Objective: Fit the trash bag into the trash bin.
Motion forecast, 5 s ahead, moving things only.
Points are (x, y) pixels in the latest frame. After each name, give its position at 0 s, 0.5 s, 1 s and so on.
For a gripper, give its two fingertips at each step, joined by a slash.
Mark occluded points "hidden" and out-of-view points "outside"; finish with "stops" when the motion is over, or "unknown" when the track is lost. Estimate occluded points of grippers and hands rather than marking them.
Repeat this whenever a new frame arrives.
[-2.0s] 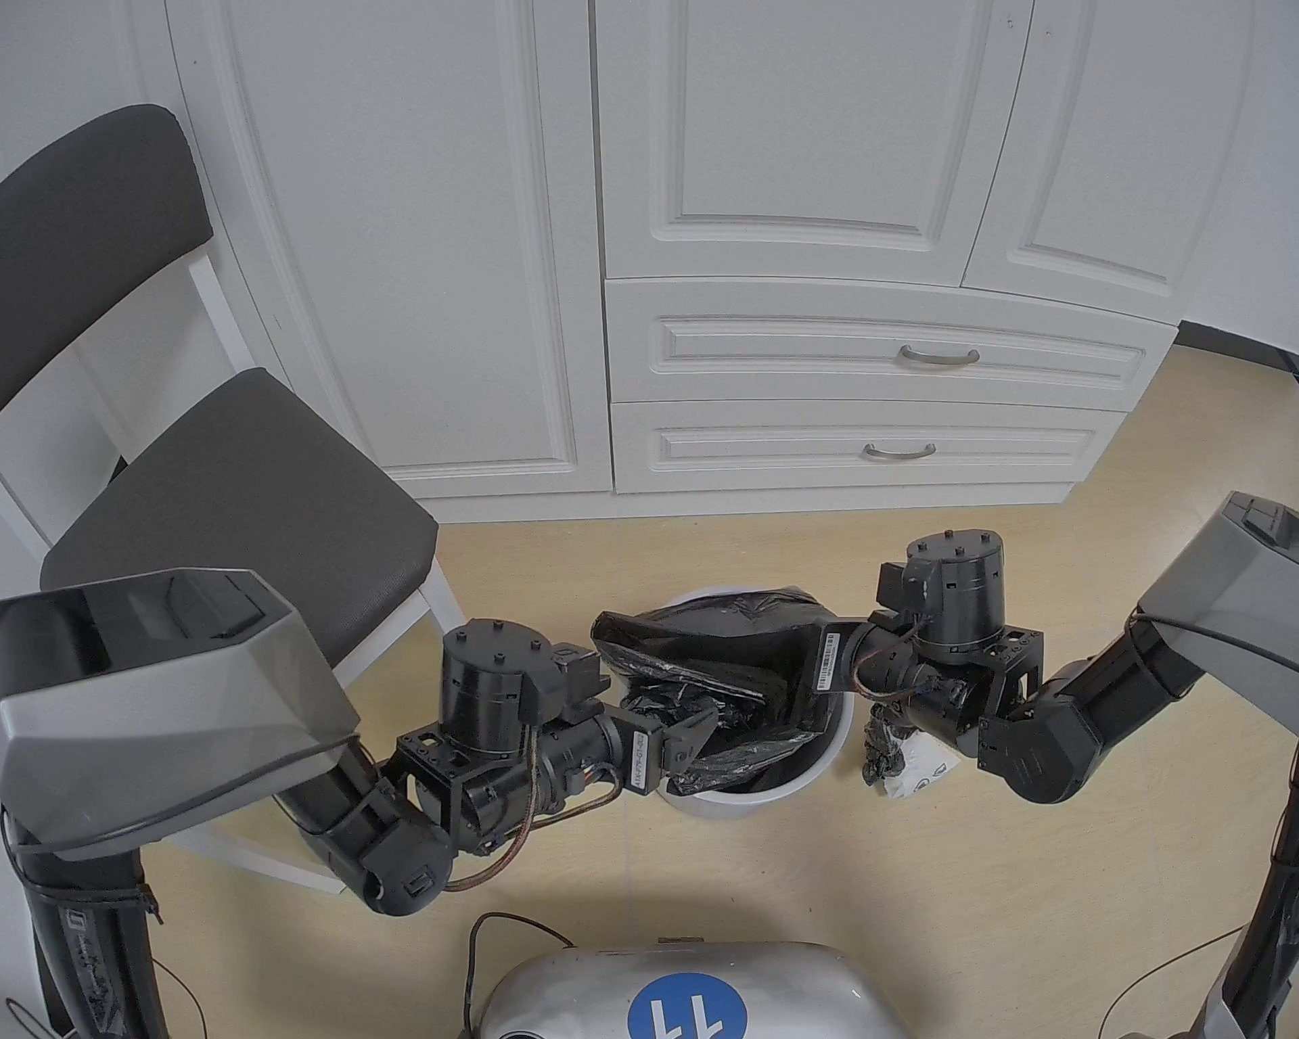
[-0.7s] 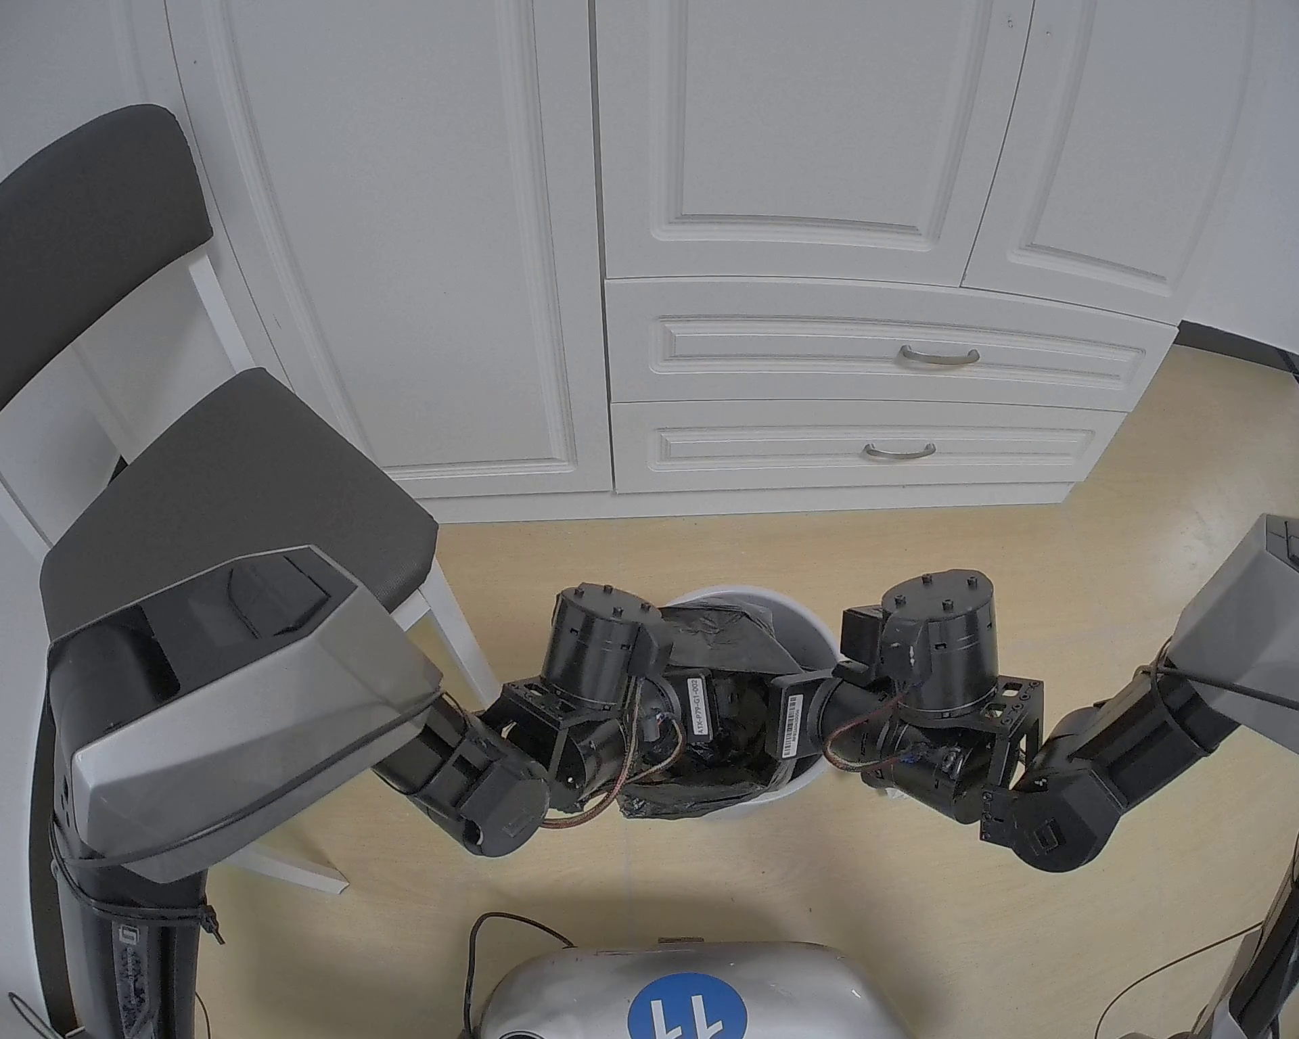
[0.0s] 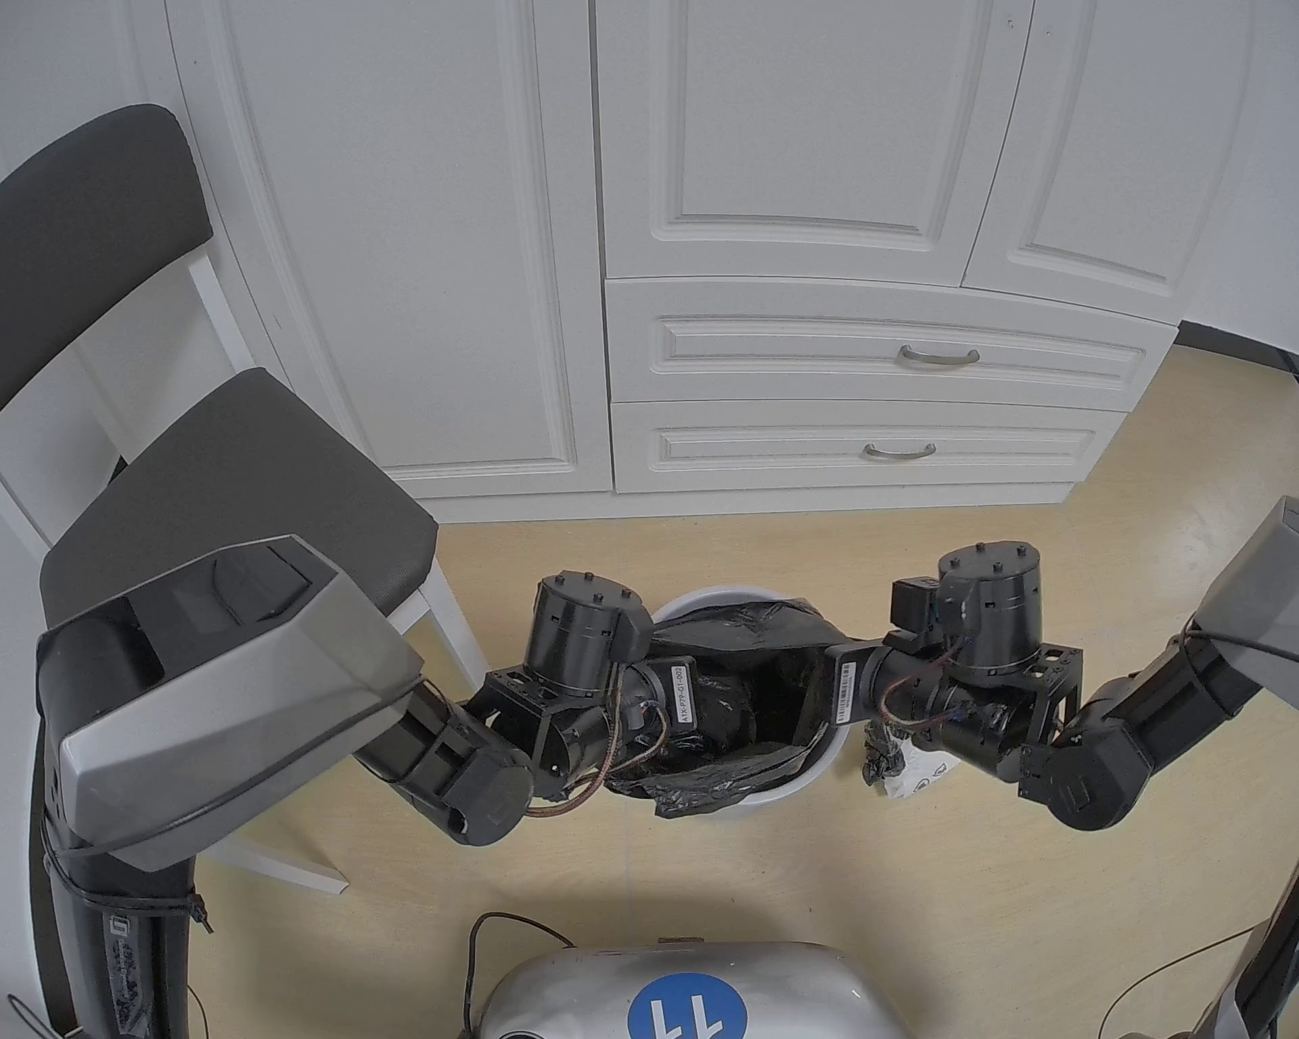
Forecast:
black trash bag: (727, 702) (740, 728) (752, 745) (765, 757) (756, 754) (748, 750) stops
robot's left gripper: (668, 673)/(673, 673) (651, 706)/(656, 708) (605, 721)/(609, 724) (652, 771)/(657, 774) (605, 791)/(609, 794) (597, 739)/(602, 741) (615, 726)/(619, 728) (621, 716)/(626, 718) (618, 717)/(623, 719) (610, 714)/(614, 716) (583, 705)/(588, 707)
robot's right gripper: (825, 642)/(830, 642) (879, 617)/(884, 617) (905, 596)/(909, 596) (908, 656)/(913, 654) (887, 676)/(891, 674) (883, 660)/(887, 658) (859, 681)/(939, 653) (862, 709)/(945, 656) (875, 729)/(934, 678) (873, 751)/(906, 697) (932, 762)/(938, 729)

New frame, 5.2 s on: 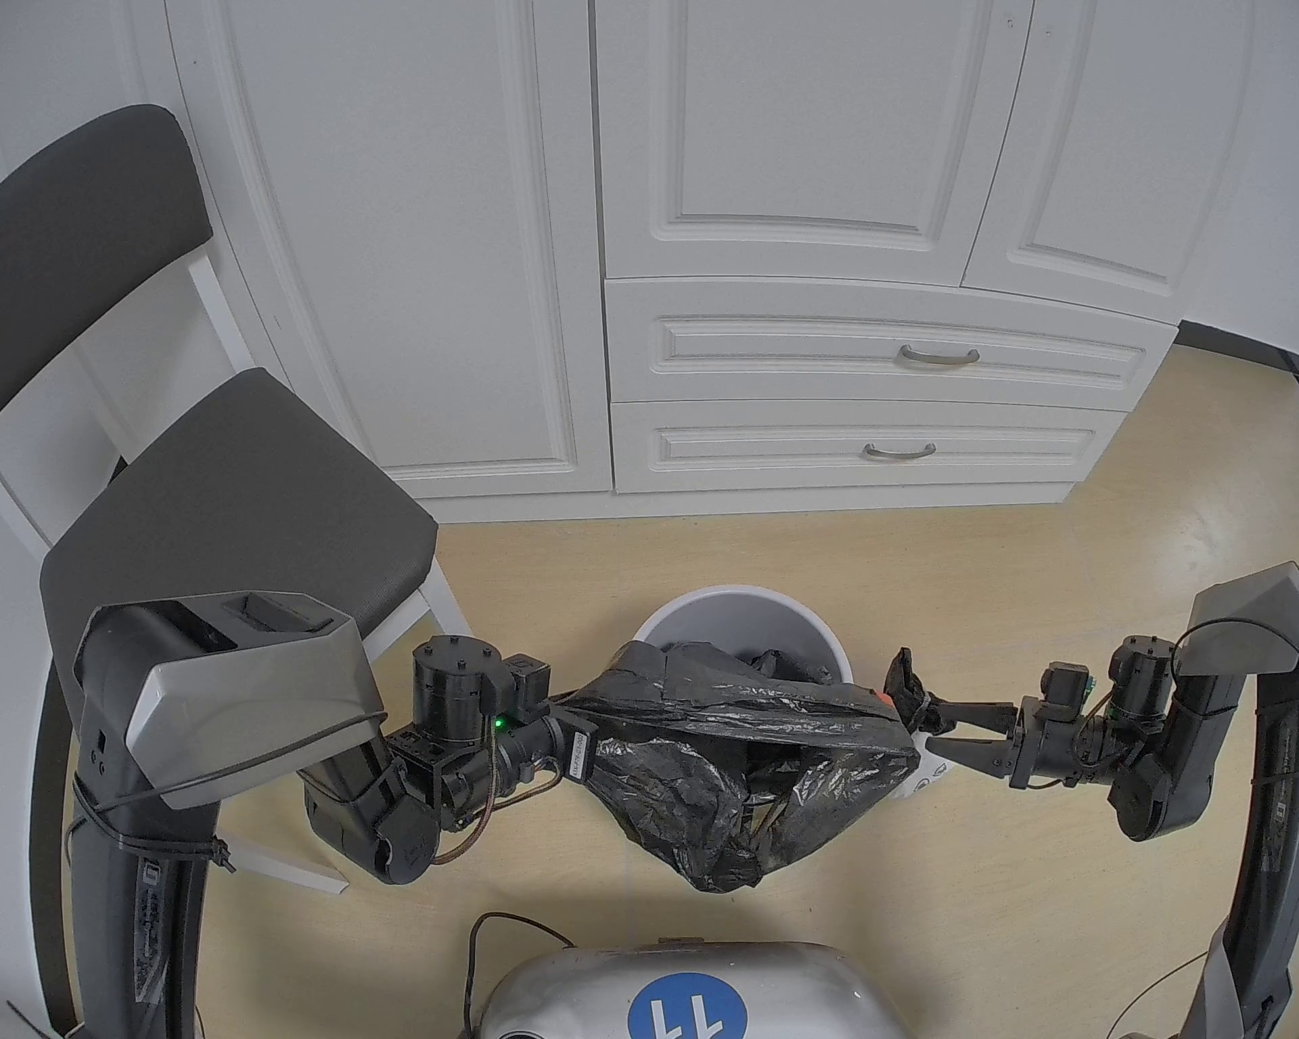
black trash bag: (741, 755) (732, 751) (727, 751) (727, 753) (722, 747) (722, 725) (721, 704) (723, 696) (726, 696) stops
robot's left gripper: (587, 700)/(591, 702) (590, 687)/(595, 689) (571, 677)/(609, 693) (542, 668)/(632, 706) (543, 666)/(634, 705) (543, 653)/(634, 693) (546, 642)/(639, 681) (549, 639)/(642, 678) (555, 642)/(649, 680) stops
robot's right gripper: (930, 745)/(942, 712) (852, 674)/(923, 632) (750, 759)/(832, 654) (770, 762)/(839, 667) (768, 687)/(815, 635) (767, 539)/(771, 537) (763, 521)/(773, 518) (748, 561)/(837, 531) (795, 660)/(889, 637) (786, 648)/(881, 635) (875, 633)/(965, 610)

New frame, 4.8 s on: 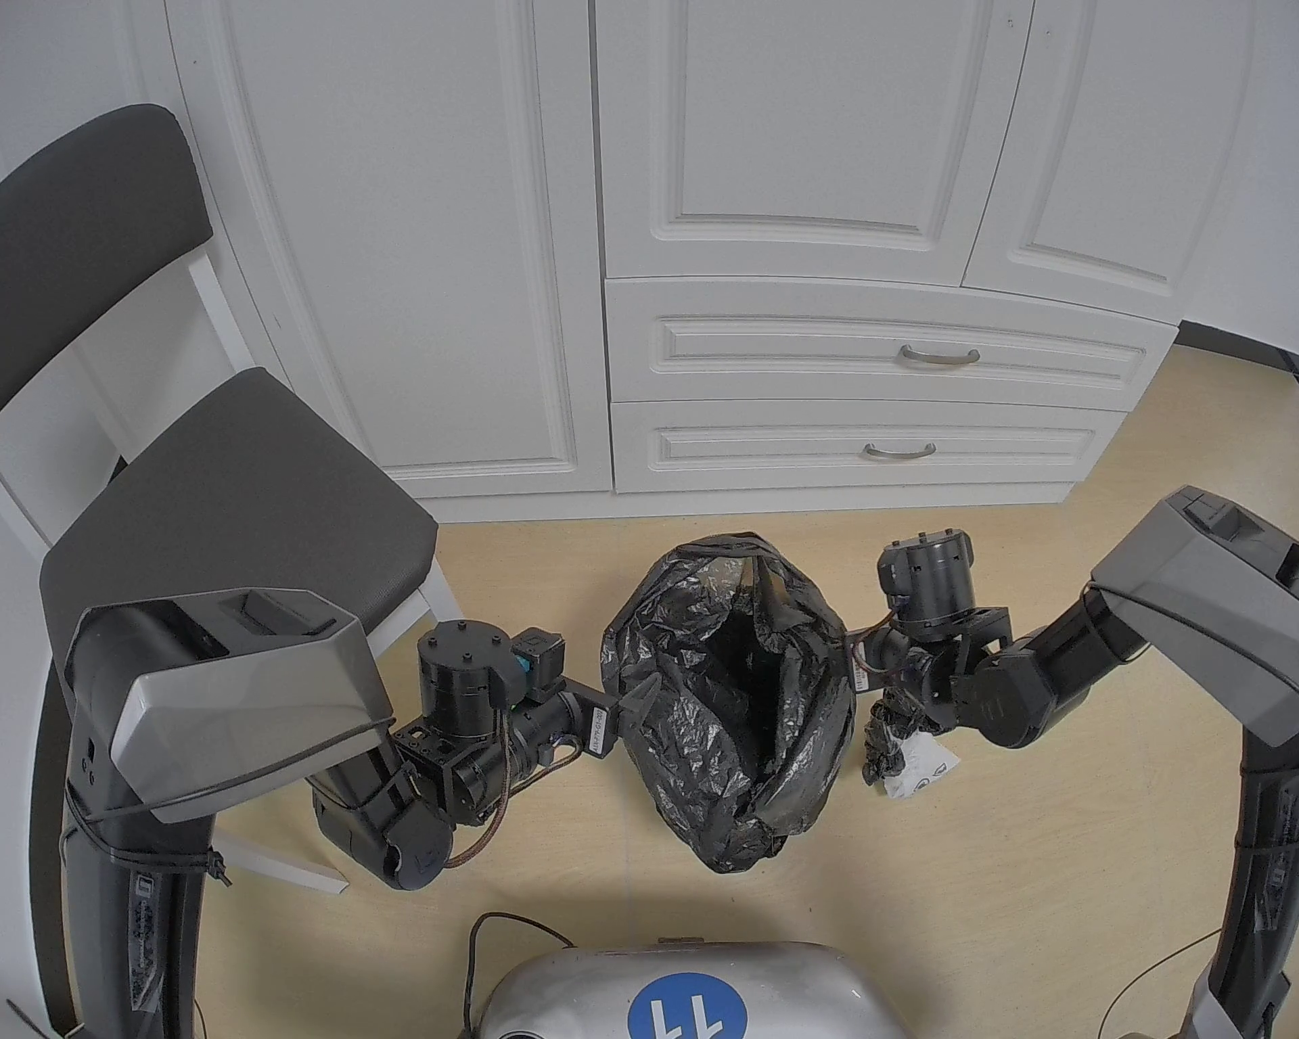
black trash bag: (731, 698) (741, 702) (740, 703) (739, 706) (739, 708) (739, 708) (739, 708) (735, 702) (735, 706) (744, 716) (754, 725)
robot's left gripper: (559, 646)/(653, 683) (558, 643)/(652, 681) (556, 630)/(651, 664) (559, 623)/(653, 650) (559, 620)/(653, 644) (562, 618)/(652, 637) (566, 608)/(650, 621) (546, 593)/(629, 596) (546, 607)/(628, 610) (543, 636)/(625, 641) (574, 649)/(657, 653)
robot's right gripper: (837, 643)/(929, 621) (892, 631)/(980, 608) (864, 627)/(952, 607) (863, 628)/(947, 612) (847, 609)/(936, 597) (806, 584)/(891, 591) (792, 591)/(873, 605) (802, 573)/(880, 591) (812, 571)/(888, 590) (823, 546)/(900, 568) (854, 569)/(937, 573)

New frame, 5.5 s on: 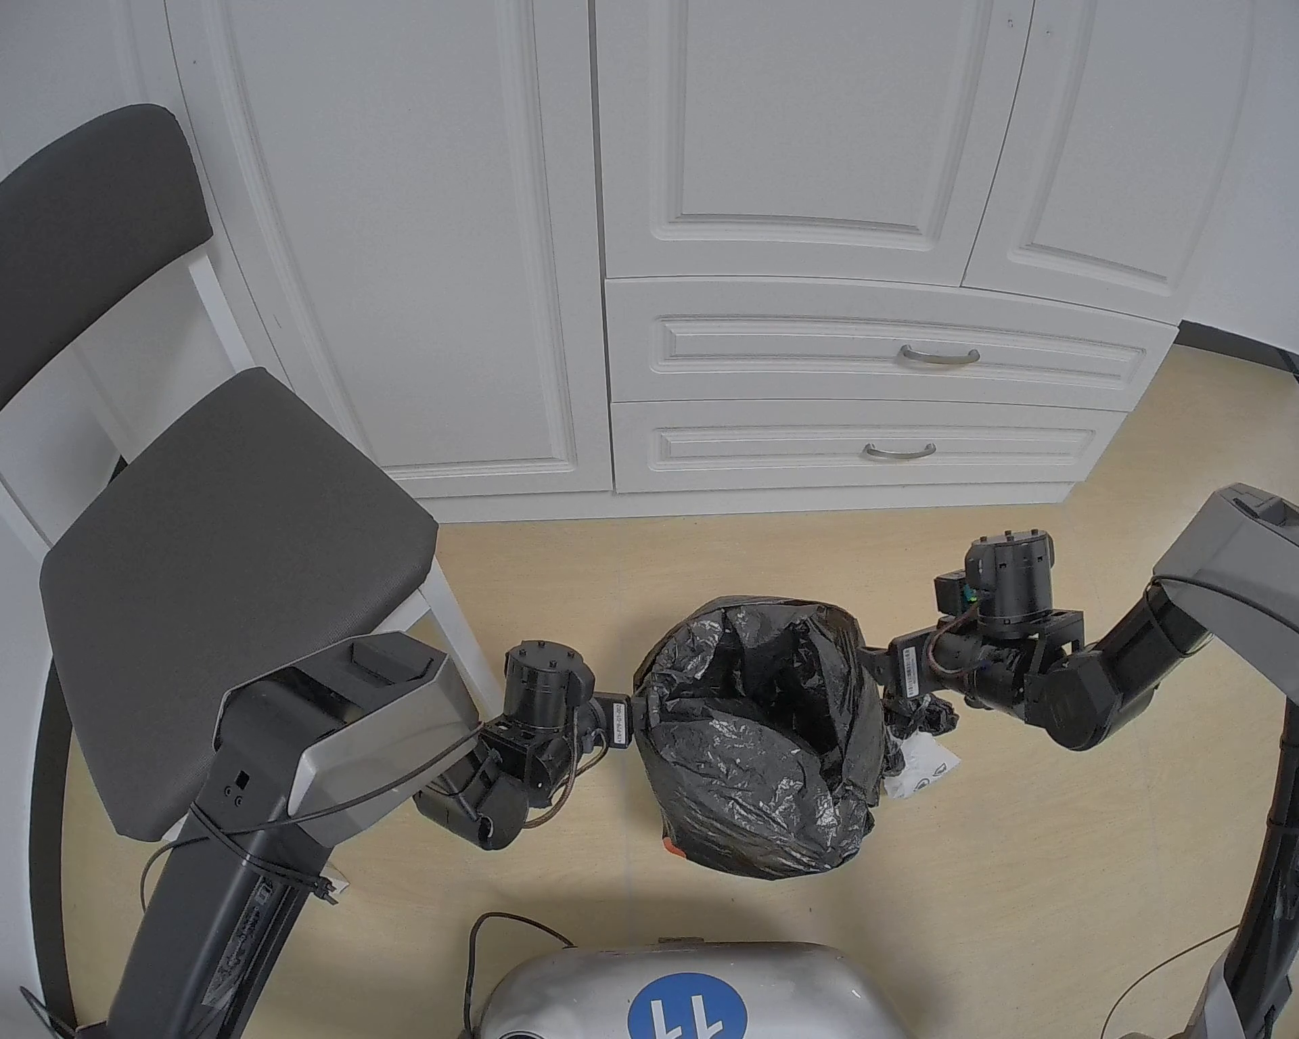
robot's left gripper: (560, 686)/(645, 694) (541, 686)/(629, 705) (537, 673)/(627, 702) (540, 658)/(631, 690) stops
robot's right gripper: (865, 650)/(949, 624) (832, 699)/(917, 663) (818, 737)/(901, 697) (859, 745)/(936, 695) (901, 770)/(969, 708) (888, 768)/(958, 716) (887, 693)/(963, 667) (884, 624)/(960, 621) (884, 622)/(960, 623) (882, 619)/(966, 608) (813, 684)/(902, 664)

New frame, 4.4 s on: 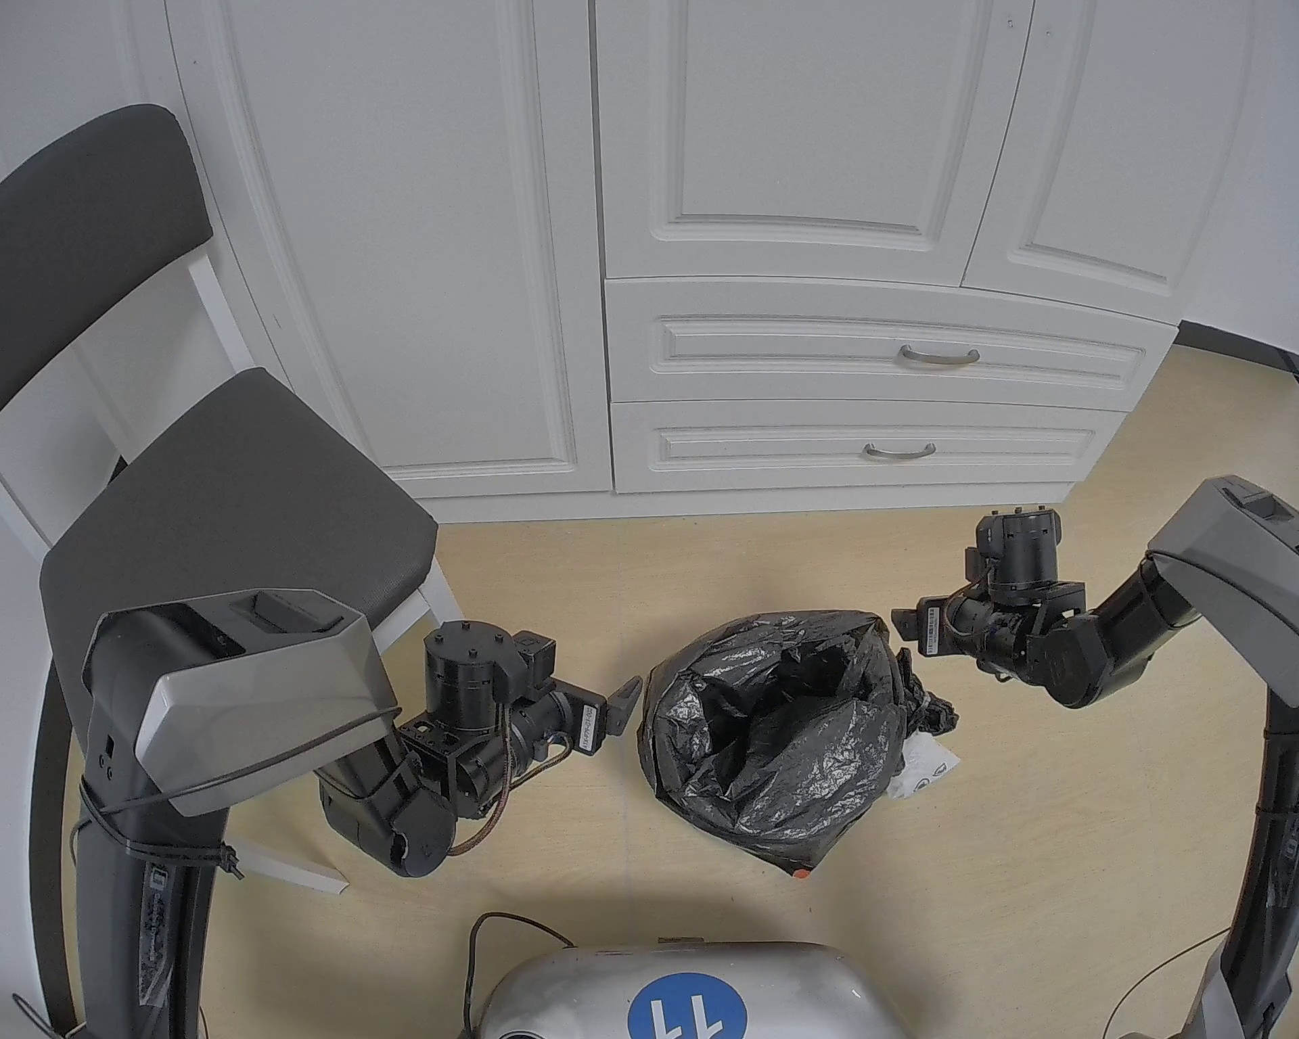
robot's right gripper: (897, 614)/(979, 606) (822, 673)/(911, 655) (827, 718)/(913, 687) (908, 782)/(975, 715) (864, 721)/(945, 674) (801, 780)/(883, 726) (775, 784)/(858, 725) (742, 768)/(828, 730) (737, 766)/(824, 739) (688, 702)/(775, 697) (693, 703)/(780, 695)

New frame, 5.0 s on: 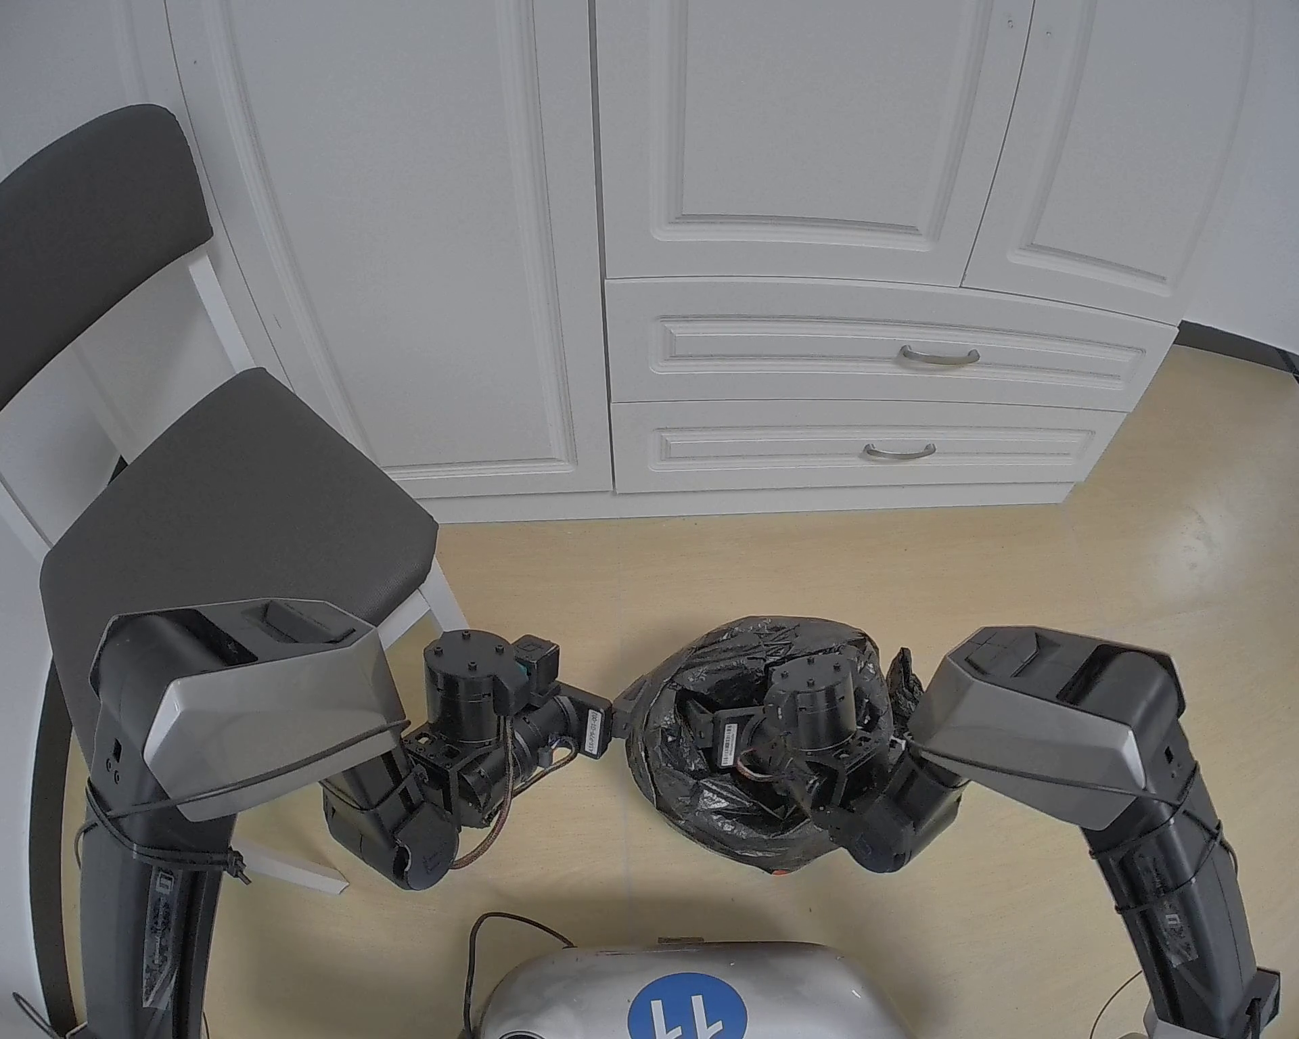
robot's right gripper: (693, 703)/(780, 695) (804, 692)/(886, 651) (895, 750)/(949, 684) (897, 777)/(948, 713) (893, 775)/(944, 716) (875, 771)/(932, 729) (871, 788)/(932, 773) (865, 731)/(928, 729) (846, 684)/(906, 703) (841, 687)/(903, 703) (878, 688)/(943, 683)

